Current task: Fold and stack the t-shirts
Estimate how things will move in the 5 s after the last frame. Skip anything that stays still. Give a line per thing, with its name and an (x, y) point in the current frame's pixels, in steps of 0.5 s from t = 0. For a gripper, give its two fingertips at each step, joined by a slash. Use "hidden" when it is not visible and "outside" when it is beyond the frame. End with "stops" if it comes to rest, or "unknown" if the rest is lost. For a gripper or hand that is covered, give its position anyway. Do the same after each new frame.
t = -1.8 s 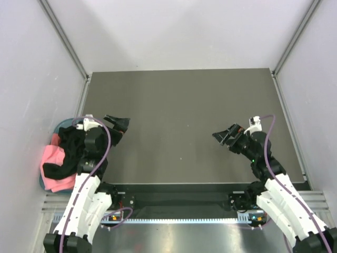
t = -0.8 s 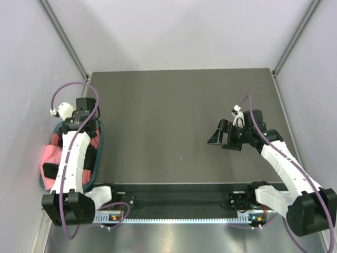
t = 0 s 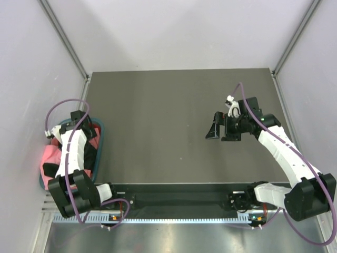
black t-shirt: (73, 153) (94, 120) (136, 121) (172, 129) (172, 129) (172, 129) (178, 128) (185, 128) (186, 128) (189, 111) (190, 120)
robot's left gripper: (75, 161)/(78, 158) (85, 101)/(85, 101) (155, 111)/(168, 100) (149, 117)/(161, 115) (141, 121)/(152, 121) (136, 120)/(147, 119) (134, 124)/(147, 123) (124, 122)/(138, 119) (136, 123)/(138, 122) (130, 95)/(130, 95) (116, 97)/(116, 97)
robot's right gripper: (206, 137)/(221, 139) (207, 138)/(222, 141) (207, 128)/(223, 131) (202, 134)/(214, 136) (207, 126)/(212, 127) (207, 127)/(214, 128) (216, 127)/(218, 127) (230, 122)/(230, 122) (229, 120)/(229, 120) (240, 96)/(240, 96) (264, 95)/(264, 95)

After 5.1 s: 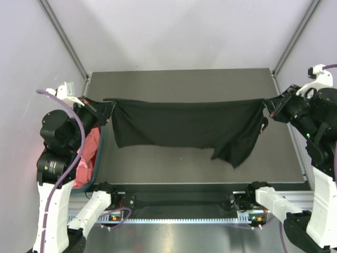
black t-shirt: (191, 126) (184, 145) (182, 149) (182, 147) (183, 144) (183, 141) (183, 141) (183, 141) (184, 141) (184, 140) (184, 138)
robot's left gripper: (114, 100)/(114, 100) (122, 109)/(134, 104) (121, 144)/(131, 140) (122, 158)/(132, 152) (122, 161)/(131, 155) (129, 165)/(136, 159) (130, 172)/(137, 166) (134, 166)/(135, 165) (135, 162)/(135, 162) (135, 157)/(135, 157) (135, 145)/(135, 145)
robot's right gripper: (266, 99)/(266, 99) (228, 106)/(237, 109) (219, 151)/(229, 152) (220, 154)/(230, 156) (218, 131)/(227, 132) (224, 129)/(236, 130) (229, 134)/(242, 136) (233, 146)/(242, 148) (233, 156)/(238, 159) (231, 157)/(233, 158) (238, 134)/(238, 134)

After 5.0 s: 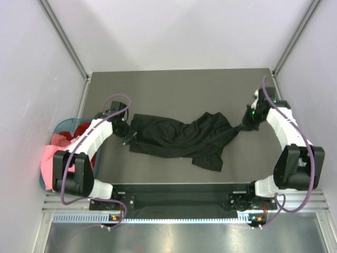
black t-shirt: (184, 138) (190, 122) (189, 108) (197, 83) (202, 71) (207, 65) (202, 104) (195, 146) (195, 133) (195, 128) (195, 131)
robot's left gripper: (135, 143)/(135, 143) (127, 101)/(127, 101) (117, 69)/(117, 69) (108, 43)/(108, 43) (113, 41)/(113, 41) (94, 36)/(94, 36) (79, 41)/(79, 41) (135, 90)/(135, 90) (143, 90)/(143, 90) (144, 90)/(144, 90) (144, 99)/(144, 99)
robot's right gripper: (239, 130)/(239, 130) (251, 86)/(251, 86) (262, 57)/(262, 57) (284, 13)/(284, 13) outside outside outside (254, 72)/(254, 72) (239, 74)/(239, 74) (237, 72)/(237, 72) (236, 92)/(236, 92)

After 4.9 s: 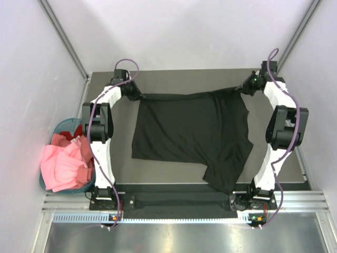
black t-shirt: (195, 131) (195, 135) (195, 137) stops
robot's left gripper: (144, 97)/(144, 97) (141, 102)/(141, 102) (140, 112)/(140, 112) (140, 117)/(140, 117) (139, 120)/(139, 120) (136, 121)/(140, 119) (139, 106)/(142, 104) (146, 104)/(149, 103) (149, 107)/(151, 105) stops
robot's right gripper: (236, 90)/(236, 90) (239, 103)/(239, 103) (240, 117)/(240, 117) (242, 126)/(242, 126) (243, 130)/(243, 130) (242, 135)/(244, 136) (243, 108)/(248, 112) (242, 106)/(246, 109) (242, 108)/(246, 110) (246, 109)/(246, 109) (249, 109)/(249, 109)

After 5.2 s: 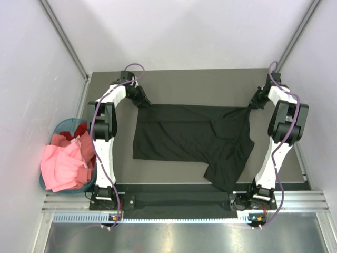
black t-shirt: (197, 138) (197, 138) (197, 138) (197, 138) (197, 138) (195, 131) (194, 121) stops
robot's left gripper: (148, 106)/(150, 104) (137, 103)/(143, 100) (137, 106)/(143, 103) (140, 106)/(144, 104) (142, 106)/(142, 106) (139, 102)/(139, 102) (139, 95)/(139, 95) (127, 101)/(134, 97) (129, 127)/(135, 124) (136, 141)/(142, 137) (136, 144)/(142, 140)
robot's right gripper: (249, 108)/(249, 108) (248, 105)/(254, 109) (247, 108)/(254, 111) (246, 109)/(251, 112) (248, 109)/(249, 110) (244, 102)/(244, 102) (242, 91)/(242, 91) (243, 88)/(250, 93) (240, 111)/(249, 116) (231, 140)/(241, 145) (232, 143)/(242, 148)

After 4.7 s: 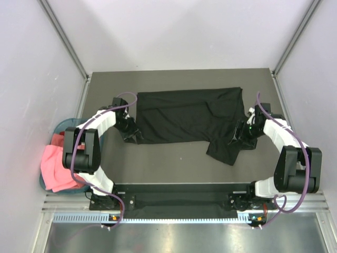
robot's left gripper: (136, 142)/(142, 138) (136, 146)/(142, 142) (139, 145)/(141, 143) (140, 143)/(141, 143) (140, 143)/(140, 143) (139, 143)/(139, 143) (138, 143)/(138, 143) stops
robot's right gripper: (230, 143)/(240, 148) (234, 146)/(243, 152) (231, 156)/(239, 161) (230, 161)/(236, 166) (231, 161)/(231, 161) (237, 154)/(237, 154) (235, 159)/(238, 161) (241, 145)/(244, 147) (241, 144)/(244, 145) stops

